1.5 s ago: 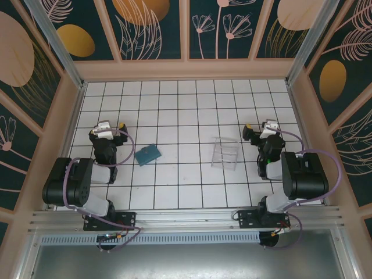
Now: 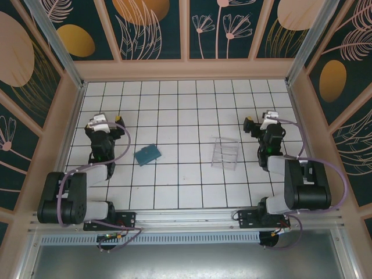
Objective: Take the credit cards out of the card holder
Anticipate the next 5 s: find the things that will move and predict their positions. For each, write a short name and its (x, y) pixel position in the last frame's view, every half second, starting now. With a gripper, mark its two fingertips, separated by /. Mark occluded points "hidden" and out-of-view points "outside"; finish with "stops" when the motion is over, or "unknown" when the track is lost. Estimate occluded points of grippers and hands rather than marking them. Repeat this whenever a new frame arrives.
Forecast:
teal card holder: (148, 155) (148, 155) (148, 155) (148, 155) (148, 155) (148, 155) (153, 159) (166, 166) (174, 170) (183, 173) (186, 175)
clear acrylic card stand: (225, 153) (225, 153) (225, 153) (225, 153) (220, 149) (205, 133) (189, 122) (187, 126) stops
robot's left gripper: (95, 122)/(116, 117) (105, 106)/(123, 100) (118, 112)/(135, 108) (118, 116)/(135, 114) (136, 133)/(152, 133) (142, 149)/(158, 149) (149, 152)/(162, 149) (160, 160)/(173, 154) (167, 169)/(179, 163) (175, 176)/(189, 173) (176, 178)/(186, 176)
robot's right gripper: (250, 118)/(269, 120) (241, 117)/(255, 120) (233, 140)/(243, 143) (236, 145)/(240, 146) (234, 142)/(235, 142) (216, 120)/(216, 120) (198, 112)/(198, 112) (193, 115)/(196, 115) (195, 119)/(201, 119) (202, 140)/(209, 140) (193, 162)/(200, 164)

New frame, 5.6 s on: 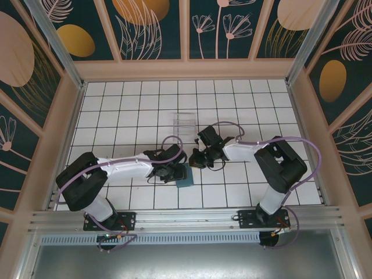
robot's left gripper: (175, 177)/(183, 176) (168, 173)/(177, 172) (159, 169)/(167, 168) (178, 168)/(184, 168) (178, 171)/(184, 171) (178, 170)/(182, 171) (176, 167)/(177, 167) (166, 166)/(167, 166) (165, 172)/(165, 172) stops
robot's right gripper: (190, 166)/(191, 166) (190, 166)/(190, 166) (191, 165)/(191, 166) (191, 165)/(191, 165) (191, 165)/(191, 165) (191, 165)/(191, 165) (191, 165)/(191, 165) (196, 161)/(199, 162) (181, 157)/(198, 157) (177, 171)/(197, 170) (181, 171)/(199, 170)

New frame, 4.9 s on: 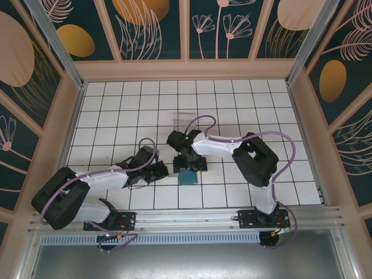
robot's left gripper: (167, 173)/(167, 173) (167, 173)/(167, 173) (166, 172)/(166, 172) (157, 168)/(157, 168) (154, 169)/(157, 167) (152, 160)/(157, 158) (156, 159)/(160, 158) (160, 160)/(162, 159) (172, 161)/(175, 161) (172, 164)/(177, 163) (172, 172)/(177, 171)
robot's right gripper: (181, 172)/(200, 170) (182, 170)/(201, 169) (184, 168)/(202, 167) (193, 166)/(208, 166) (201, 167)/(215, 167) (200, 164)/(213, 164) (186, 151)/(196, 151) (186, 167)/(190, 168) (191, 170)/(193, 170) stops

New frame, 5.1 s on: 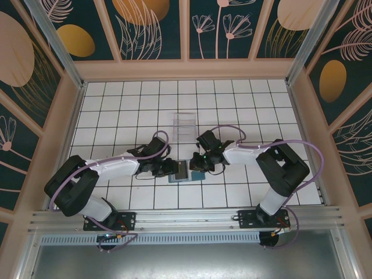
black credit card: (181, 170) (180, 171) (181, 171) (181, 171) (181, 171) (182, 171) (186, 170) (190, 168) (194, 163) (193, 148) (192, 133)
robot's left gripper: (172, 172)/(177, 171) (171, 172)/(175, 171) (171, 172)/(174, 171) (172, 172)/(175, 171) (172, 172)/(174, 171) (171, 172)/(174, 171) (171, 172)/(174, 171) (171, 172)/(174, 171) (170, 170)/(173, 170) (171, 164)/(174, 163) (171, 161)/(174, 160)
robot's right gripper: (191, 169)/(193, 169) (190, 170)/(193, 171) (186, 169)/(189, 170) (186, 171)/(188, 172) (186, 171)/(187, 171) (187, 171)/(188, 171) (192, 170)/(192, 170) (195, 167)/(195, 167) (199, 162)/(199, 162) (198, 150)/(198, 150) (197, 131)/(197, 131)

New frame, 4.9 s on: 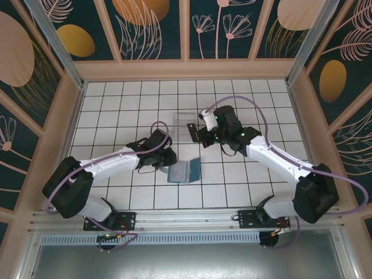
black credit card: (193, 133) (190, 131) (187, 128) (185, 132) (185, 133) stops
robot's left gripper: (171, 161)/(174, 160) (165, 163)/(169, 162) (162, 161)/(166, 160) (161, 160)/(165, 159) (161, 160)/(164, 159) (161, 159)/(164, 158) (161, 158)/(164, 157) stops
robot's right gripper: (198, 134)/(198, 133) (191, 130)/(191, 130) (188, 127)/(188, 127) (187, 128)/(187, 128) (186, 132)/(186, 132) (186, 133)/(186, 128) (185, 126)/(186, 121) (182, 133)/(183, 122) (183, 138)/(183, 126) (183, 135)/(184, 124) (183, 131)/(184, 120)

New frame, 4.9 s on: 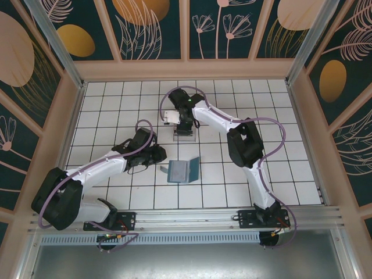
robot's left gripper: (161, 156)/(164, 155) (161, 156)/(164, 155) (161, 156)/(164, 155) (161, 157)/(164, 155) (161, 156)/(164, 155) (161, 156)/(164, 155) (161, 156)/(164, 155) (161, 156)/(164, 154) (158, 154)/(161, 153) (148, 152)/(152, 150) (142, 146)/(146, 145)
robot's right gripper: (183, 131)/(184, 120) (184, 127)/(185, 116) (183, 125)/(184, 114) (183, 125)/(183, 114) (181, 124)/(183, 112) (183, 124)/(185, 113) (185, 127)/(187, 116) (184, 124)/(186, 113) (180, 122)/(186, 113) (181, 143)/(188, 141) (169, 161)/(177, 163)

